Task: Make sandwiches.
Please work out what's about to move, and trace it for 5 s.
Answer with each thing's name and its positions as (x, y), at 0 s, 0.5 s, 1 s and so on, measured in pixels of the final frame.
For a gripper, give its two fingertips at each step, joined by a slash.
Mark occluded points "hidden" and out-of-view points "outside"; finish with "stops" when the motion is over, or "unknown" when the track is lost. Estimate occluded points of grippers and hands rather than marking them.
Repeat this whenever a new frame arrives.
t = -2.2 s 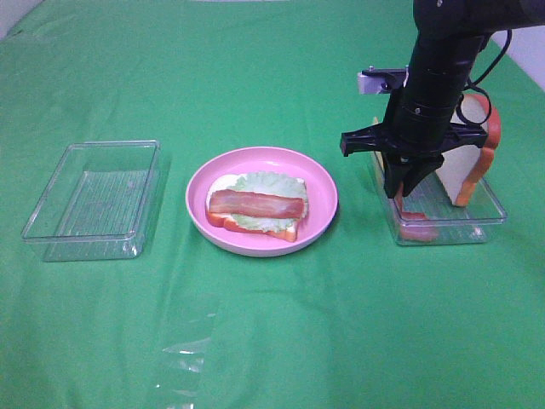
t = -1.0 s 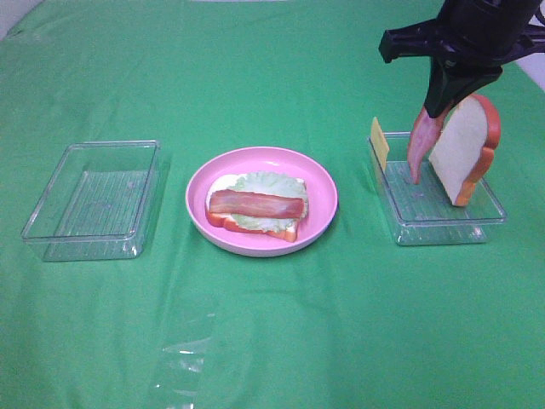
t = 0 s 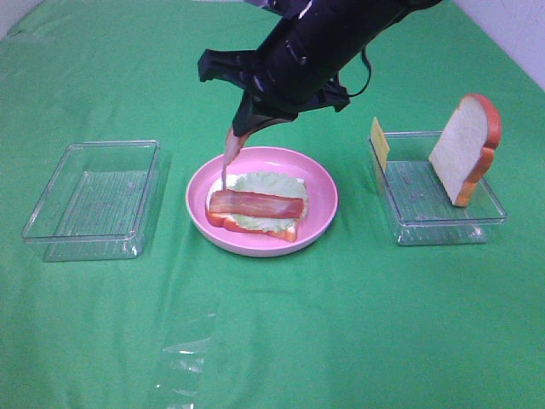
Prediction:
bacon strip: (231, 154) (247, 167) (264, 179) (265, 185) (277, 190) stops
black robot gripper: (236, 135)/(242, 135) (261, 152)/(267, 151) (286, 168)/(291, 167) (288, 178)/(293, 177) (274, 190)/(336, 171) (312, 150)/(387, 127) (354, 114)/(433, 92) (366, 111)/(447, 92) (350, 109)/(426, 91) (346, 123)/(418, 108) (349, 140)/(419, 130)

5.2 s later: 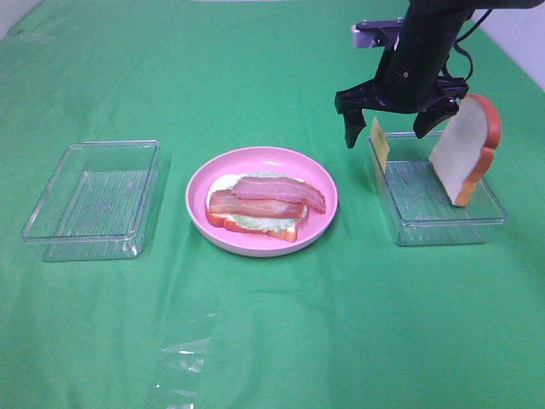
yellow cheese slice: (379, 152) (379, 152) (379, 152) (380, 153) (381, 155) (382, 148) (389, 103) (308, 118) (255, 138) (245, 165) (241, 186)
black robot gripper: (350, 147)/(419, 138) (348, 152)/(413, 143) (349, 156)/(410, 147) (362, 157)/(396, 151) (375, 158)/(382, 154) (376, 146)/(384, 143) (386, 102)/(392, 101) (305, 117)/(311, 115) (254, 137)/(260, 134) (248, 164)/(254, 161) (241, 186)/(255, 180)

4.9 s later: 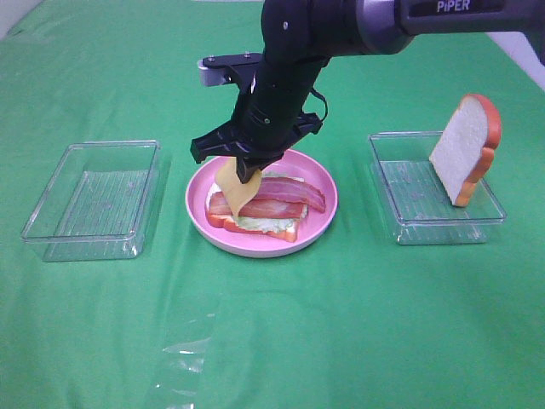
yellow cheese slice: (238, 185) (250, 190) (258, 193) stops
white bread slice: (465, 149) (465, 149) (465, 149) (465, 149) (465, 149) (465, 149) (465, 149) (459, 150) (452, 151) (405, 146) (331, 139)
black robot gripper: (243, 183)/(249, 181) (235, 194)/(274, 178) (260, 184)/(323, 162) (337, 143)/(408, 125) (413, 101)/(493, 88) (439, 101)/(520, 90) (431, 128)/(507, 117) (444, 136)/(485, 126) (449, 133)/(473, 124) (404, 128)/(429, 118) (333, 120)/(359, 110)

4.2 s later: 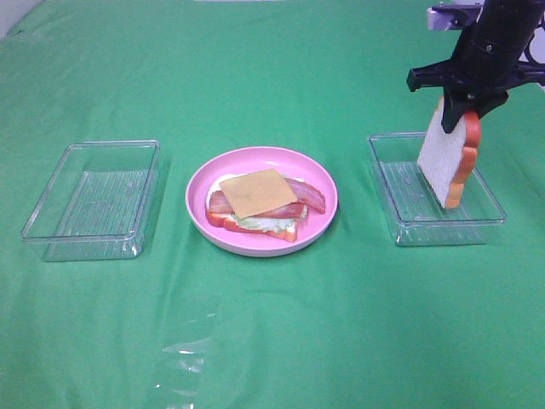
white bread slice: (450, 151) (375, 143) (301, 135) (244, 144) (237, 175) (249, 188) (254, 192) stops
black robot gripper: (447, 133)/(471, 124) (376, 125)/(401, 115) (304, 116)/(330, 106) (248, 125)/(274, 115) (241, 158)/(272, 148) (254, 164)/(303, 152) (269, 133)/(340, 116) (317, 125)/(397, 101) (375, 199)/(462, 170) outside outside

